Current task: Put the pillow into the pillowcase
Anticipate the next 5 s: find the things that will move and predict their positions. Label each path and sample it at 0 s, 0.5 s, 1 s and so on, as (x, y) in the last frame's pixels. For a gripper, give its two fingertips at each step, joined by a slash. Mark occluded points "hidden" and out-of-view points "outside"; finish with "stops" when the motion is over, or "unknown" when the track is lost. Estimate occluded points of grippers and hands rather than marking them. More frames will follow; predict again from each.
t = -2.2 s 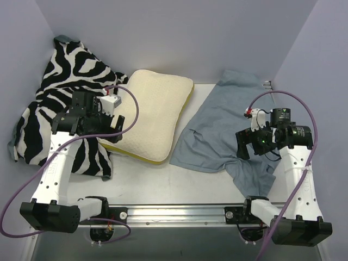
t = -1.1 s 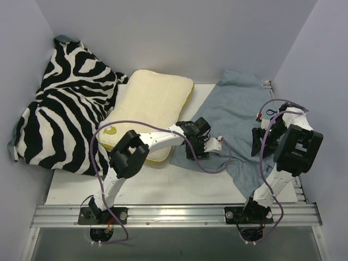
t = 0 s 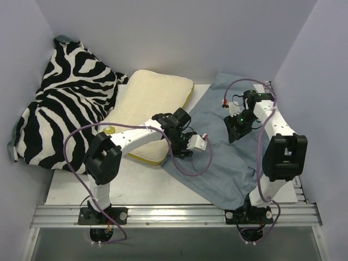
cream pillow with yellow edge: (148, 116) (148, 116) (148, 116) (148, 116) (148, 116) (148, 116) (148, 116) (148, 119) (150, 122) (156, 139) (166, 168)
robot's left gripper: (187, 148)/(184, 159) (182, 156)/(179, 167) (180, 159)/(178, 167) (179, 157)/(176, 166) (177, 138)/(177, 154) (149, 110)/(162, 118) (154, 91)/(168, 97) (161, 97)/(162, 98) (156, 91)/(156, 91) (168, 143)/(168, 143) (187, 166)/(187, 166)
robot's right gripper: (231, 142)/(236, 139) (231, 144)/(232, 143) (238, 134)/(240, 133) (242, 126)/(251, 123) (224, 140)/(233, 132) (230, 123)/(231, 122) (233, 123)/(234, 123) (231, 128)/(232, 128) (229, 129)/(230, 128) (226, 125)/(227, 125) (225, 124)/(226, 124)

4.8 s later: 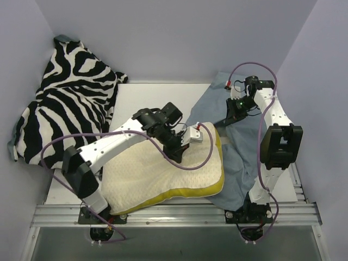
cream pillow with yellow edge: (162, 168) (174, 168) (178, 154) (170, 126) (169, 127) (169, 126) (169, 122) (176, 121) (178, 118) (175, 115) (172, 114)
blue-grey pillowcase: (225, 143) (227, 142) (230, 140) (226, 138) (225, 138) (225, 138) (225, 138) (228, 136) (230, 133) (228, 126) (228, 124)
robot's left gripper: (181, 163)/(181, 163) (197, 158)/(197, 158) (197, 133)/(197, 133) (185, 127)/(192, 140) (191, 141)/(187, 158) (194, 144)/(188, 160) (199, 145)/(199, 145) (210, 141)/(210, 141) (213, 137)/(215, 138) (190, 134)/(194, 150) (192, 166)/(186, 181)
robot's right gripper: (225, 125)/(226, 125) (225, 123)/(226, 123) (228, 127)/(229, 127) (229, 125)/(230, 125) (228, 143)/(238, 143) (223, 147)/(229, 149) (224, 149)/(225, 149) (229, 149)/(230, 149) (225, 146)/(226, 147) (223, 139)/(224, 140) (223, 135)/(234, 135)

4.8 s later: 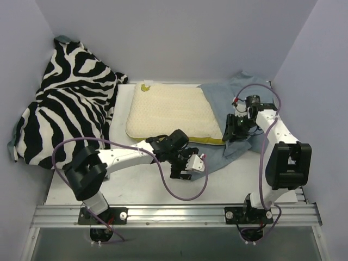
cream pillow with yellow edge: (172, 114) (172, 114) (172, 114) (174, 115) (181, 116) (175, 119) (171, 120) (171, 120) (180, 127) (183, 132) (182, 134)
blue-grey pillowcase: (228, 124) (228, 124) (228, 124) (230, 125) (237, 129) (238, 135) (238, 138) (238, 139) (239, 143) (239, 146) (237, 147)
robot's left gripper: (191, 162)/(186, 179) (196, 163)/(189, 178) (198, 165)/(190, 179) (194, 168)/(194, 168) (173, 161)/(173, 161) (165, 173)/(165, 173) (161, 175)/(161, 175) (159, 174)/(159, 174) (153, 169)/(153, 169) (149, 165)/(149, 166) (142, 152)/(147, 169)
robot's right gripper: (223, 140)/(230, 141) (204, 137)/(217, 130) (195, 142)/(204, 130) (202, 136)/(203, 135) (216, 138)/(216, 136) (192, 131)/(199, 116) (185, 143)/(193, 128) (178, 149)/(184, 138) (195, 131)/(196, 129) (199, 154)/(199, 152) (195, 140)/(202, 130)

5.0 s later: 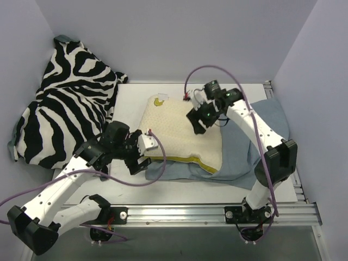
cream pillow with yellow edge: (182, 134) (177, 141) (186, 166) (187, 163) (188, 162) (188, 162) (184, 157) (177, 151) (174, 150) (176, 154) (178, 155)
robot's left gripper: (142, 150)/(147, 168) (130, 117)/(143, 125) (139, 126)/(150, 130) (138, 137)/(146, 142) (183, 142)/(185, 161) (215, 153)/(218, 171) (211, 151)/(217, 162) (206, 145)/(213, 148) (159, 99)/(170, 106) (163, 130)/(169, 135) (169, 132)/(169, 132)
robot's right gripper: (195, 134)/(203, 125) (184, 150)/(190, 142) (197, 165)/(196, 154) (196, 130)/(202, 121) (247, 141)/(255, 138) (248, 155)/(255, 152) (245, 152)/(247, 151) (221, 161)/(222, 160) (219, 170)/(220, 169) (221, 174)/(222, 173) (222, 121)/(239, 113)

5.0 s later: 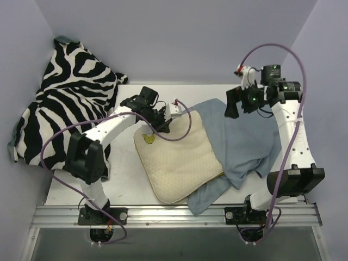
cream pillow with yellow edge: (178, 156) (184, 152) (187, 153) (186, 153) (185, 153) (168, 154) (171, 156) (170, 156) (175, 138) (179, 135) (186, 127)
blue-grey pillowcase: (235, 147) (238, 151) (239, 154) (237, 156) (232, 157) (215, 135) (208, 123) (206, 123) (205, 112) (207, 110) (213, 114)
robot's left gripper: (170, 131)/(170, 131) (184, 128)/(184, 128) (186, 132)/(186, 132) (187, 132)/(187, 132) (192, 130)/(192, 130) (156, 125)/(156, 125) (159, 138)/(169, 152) (193, 165)/(202, 180) (199, 147)/(199, 147) (208, 133)/(208, 133) (213, 102)/(213, 102)
robot's right gripper: (224, 115)/(241, 107) (211, 109)/(226, 97) (215, 112)/(228, 101) (212, 113)/(213, 113) (179, 121)/(181, 120) (151, 110)/(155, 108) (215, 115)/(231, 116) (232, 149)/(245, 158) (225, 153)/(238, 162) (216, 152)/(217, 153) (215, 152)/(215, 151)

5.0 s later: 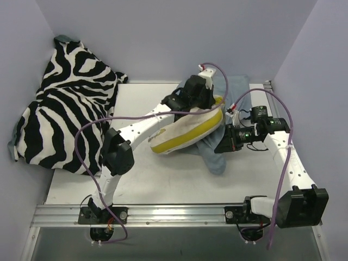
cream pillow with yellow edge: (186, 127) (183, 141) (169, 136) (170, 136) (177, 132) (189, 133) (199, 140) (201, 145) (202, 143) (203, 142) (204, 140)
blue-grey pillowcase: (213, 114) (208, 118) (202, 117) (204, 117) (211, 114) (203, 124) (203, 125) (197, 121) (185, 123) (176, 124) (178, 122)
robot's left gripper: (213, 102)/(213, 102) (204, 130)/(215, 135) (134, 98)/(146, 97) (98, 107)/(113, 104) (104, 126)/(118, 122) (135, 126)/(147, 125) (155, 130)/(161, 130) (146, 145)/(146, 145) (142, 132)/(151, 144) (150, 125)/(156, 137) (172, 138)/(172, 138)
robot's right gripper: (215, 152)/(215, 151) (223, 149)/(227, 150) (190, 145)/(203, 129) (141, 155)/(150, 137) (160, 138)/(162, 136) (180, 121)/(182, 119) (190, 134)/(192, 132) (195, 153)/(197, 152) (205, 153)/(207, 152) (208, 157)/(210, 156) (208, 153)/(211, 153)

